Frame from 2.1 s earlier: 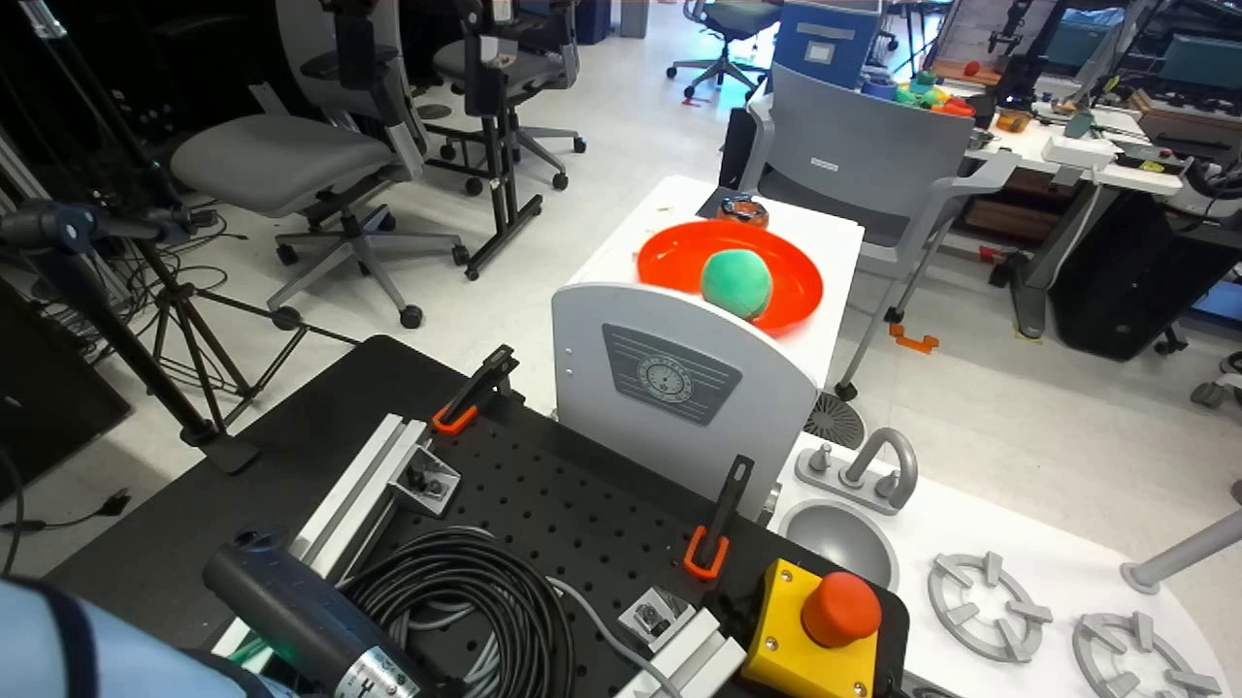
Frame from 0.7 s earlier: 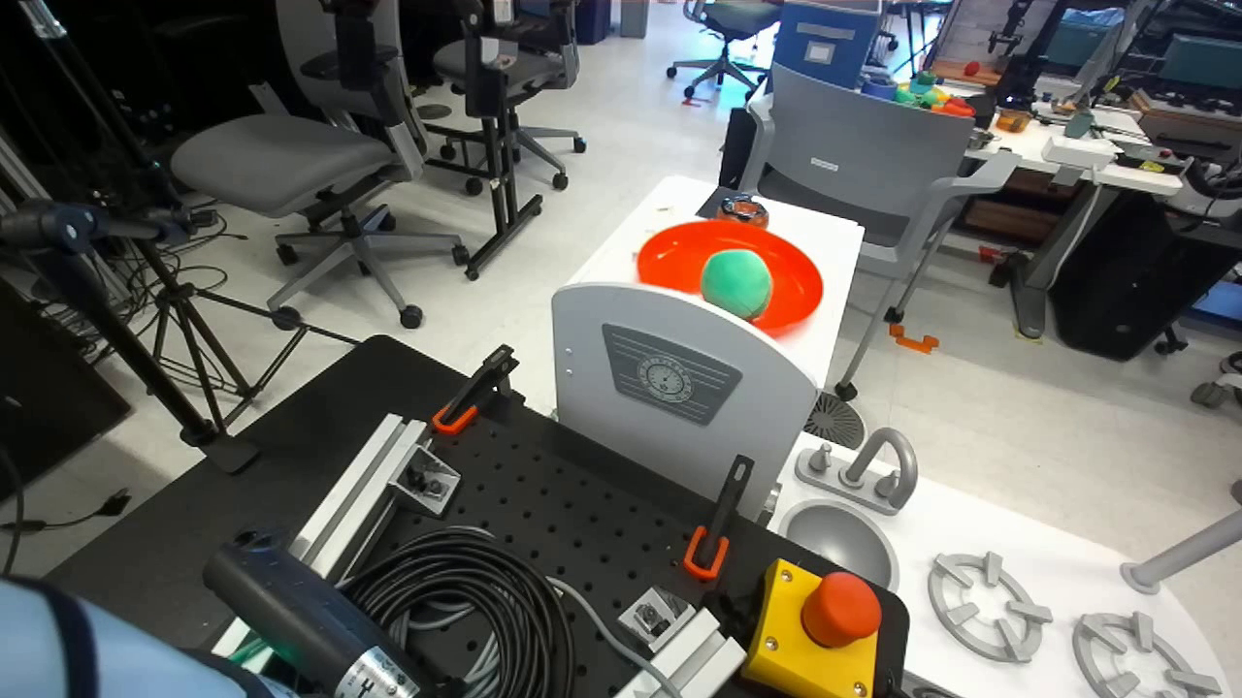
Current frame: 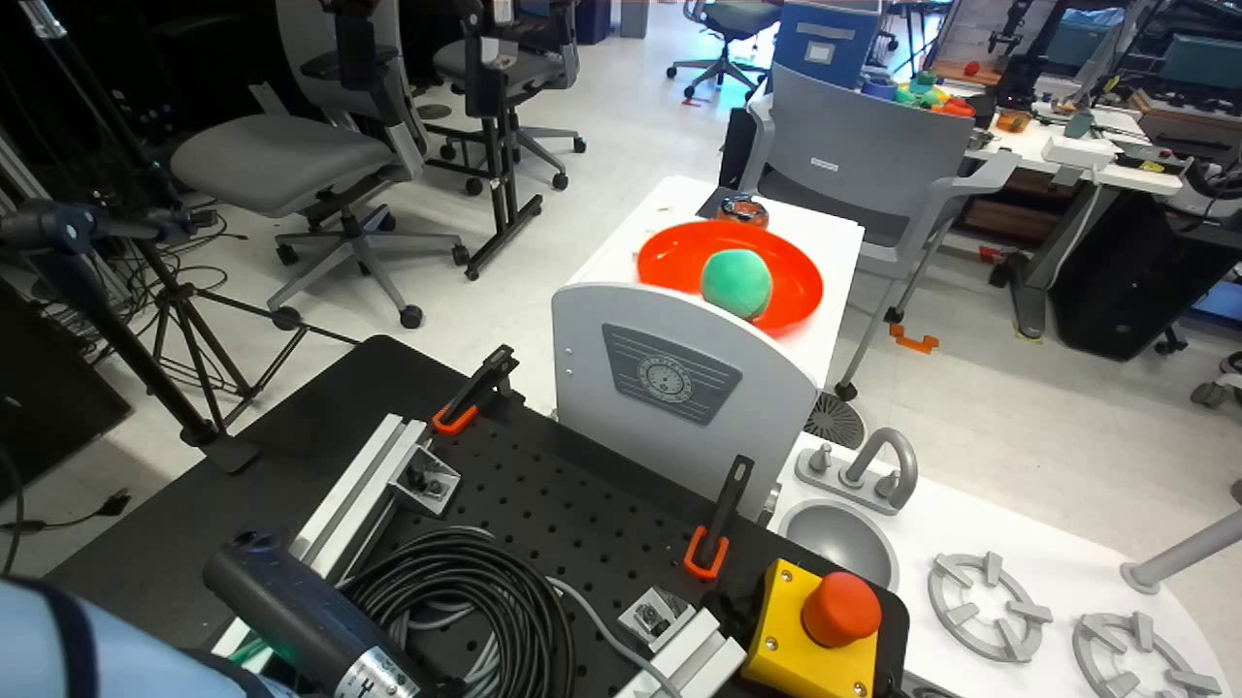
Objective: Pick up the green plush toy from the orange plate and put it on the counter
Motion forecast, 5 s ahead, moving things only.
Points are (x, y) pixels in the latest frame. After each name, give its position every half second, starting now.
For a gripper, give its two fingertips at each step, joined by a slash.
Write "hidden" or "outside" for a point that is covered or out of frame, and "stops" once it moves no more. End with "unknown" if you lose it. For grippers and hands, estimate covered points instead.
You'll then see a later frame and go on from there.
gripper: (483, 113)/(370, 91) (483, 113)/(370, 91) (483, 113)/(370, 91) (483, 113)/(370, 91) (483, 113)/(370, 91) (483, 113)/(370, 91) (483, 113)/(370, 91) (483, 113)/(370, 91) (484, 113)/(370, 91) (489, 111)/(375, 87) (515, 86)/(397, 56)

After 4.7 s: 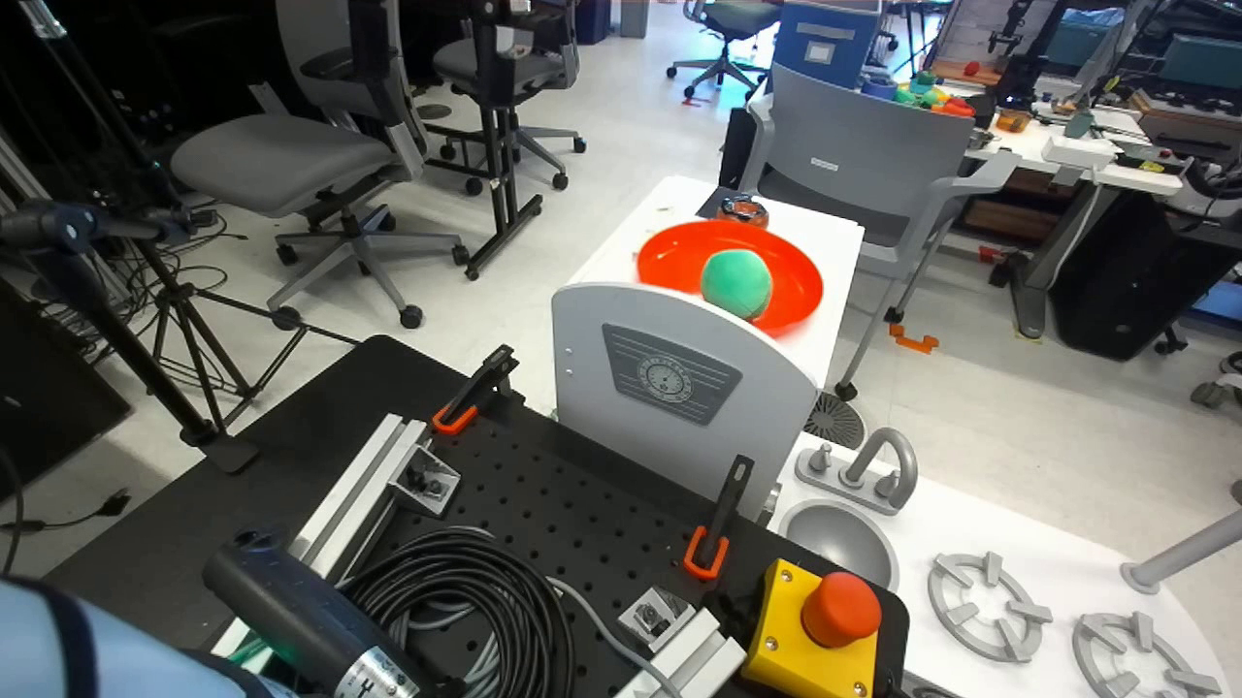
gripper: (497, 104)/(383, 78) (537, 73)/(415, 37) (578, 52)/(451, 3) (609, 28)/outside (676, 6)/outside outside outside outside outside outside (803, 6)/outside

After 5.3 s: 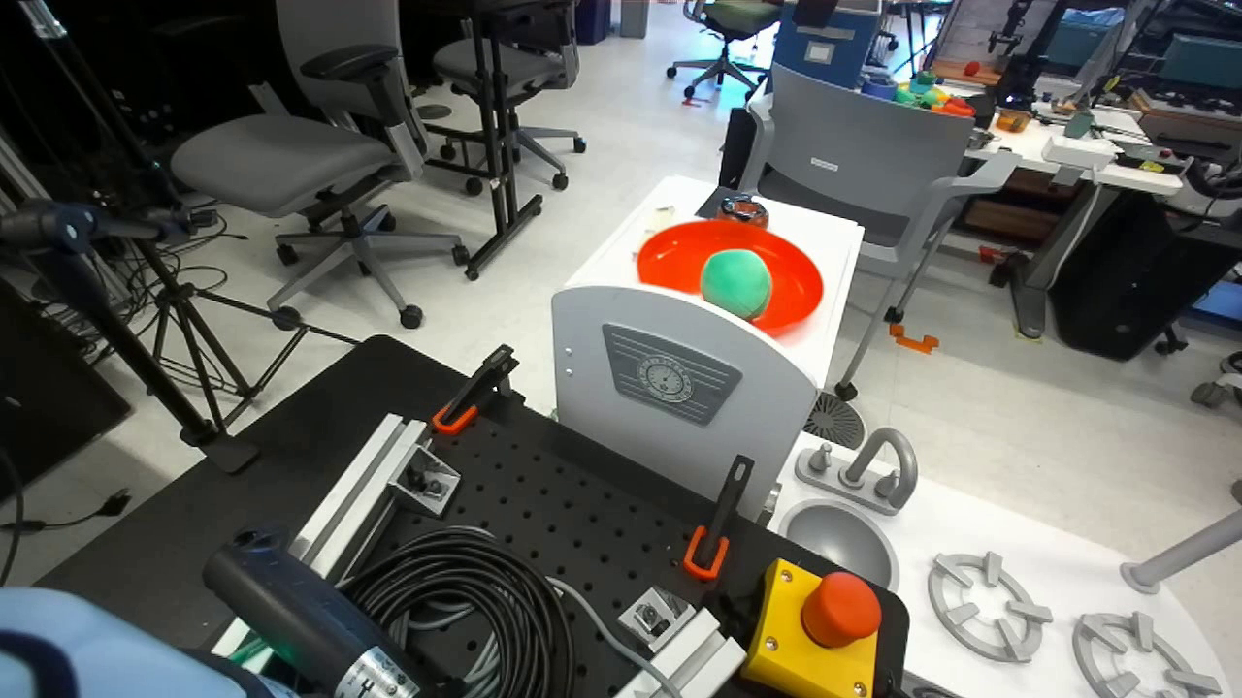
gripper: (808, 25)/outside (815, 50)/(742, 1) (867, 63)/(780, 27) (887, 83)/(805, 47) (880, 100)/(800, 64) (882, 106)/(802, 69) (888, 131)/(812, 93) (865, 80)/(790, 37) (861, 77)/(792, 29) (863, 89)/(797, 38) (851, 126)/(788, 75)

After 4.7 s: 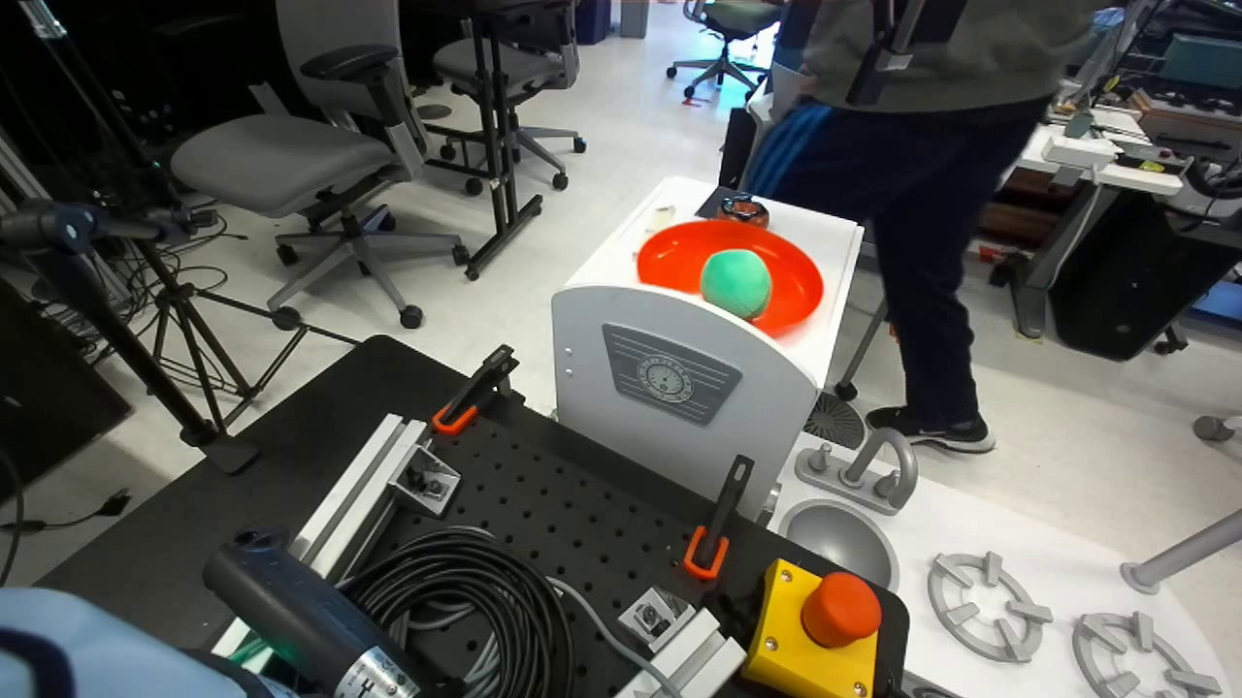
gripper: (858, 105)/(794, 54) (847, 141)/(785, 91) (859, 159)/(791, 113) (860, 166)/(788, 121) (820, 158)/(742, 114) (829, 173)/(747, 130) (866, 206)/(767, 171) (860, 210)/(757, 177) (827, 183)/(732, 145) (813, 177)/(718, 136) (813, 182)/(718, 142)

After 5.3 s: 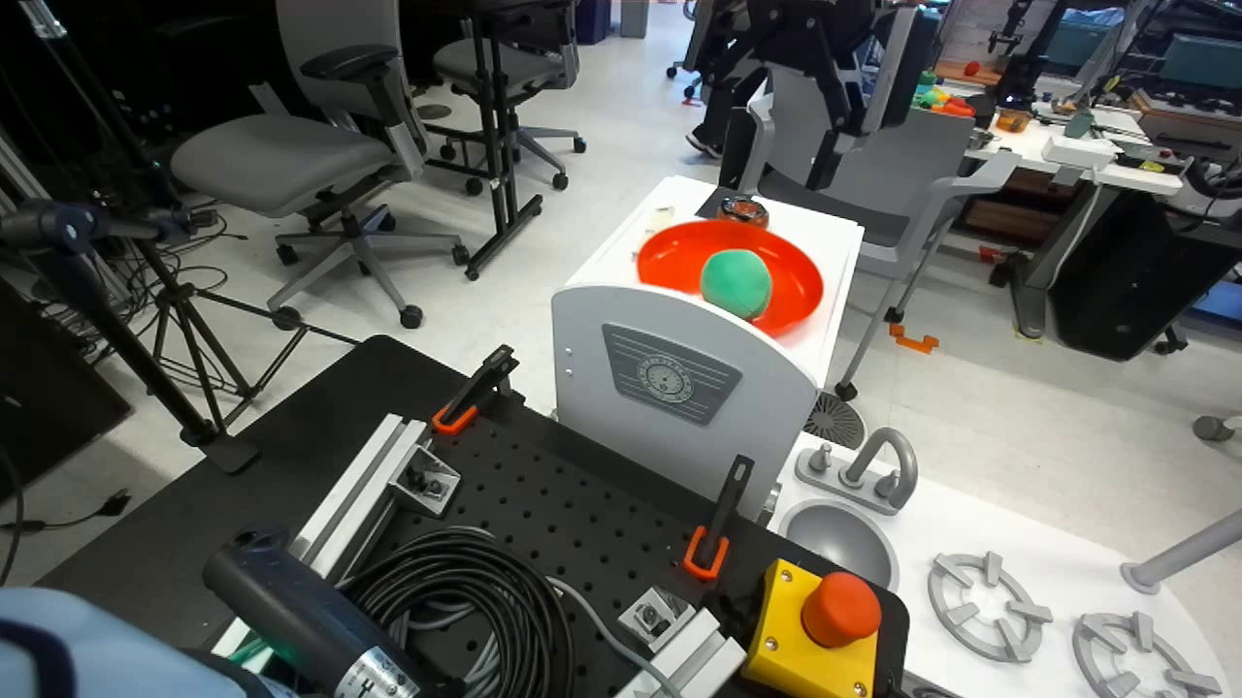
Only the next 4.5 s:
gripper: (815, 188)/(716, 148) (828, 184)/(727, 149) (837, 186)/(735, 156) (829, 202)/(729, 178) (810, 213)/(715, 192) (810, 213)/(716, 191) (800, 224)/(709, 203) (793, 246)/(705, 223) (791, 252)/(703, 230) (763, 257)/(682, 232)

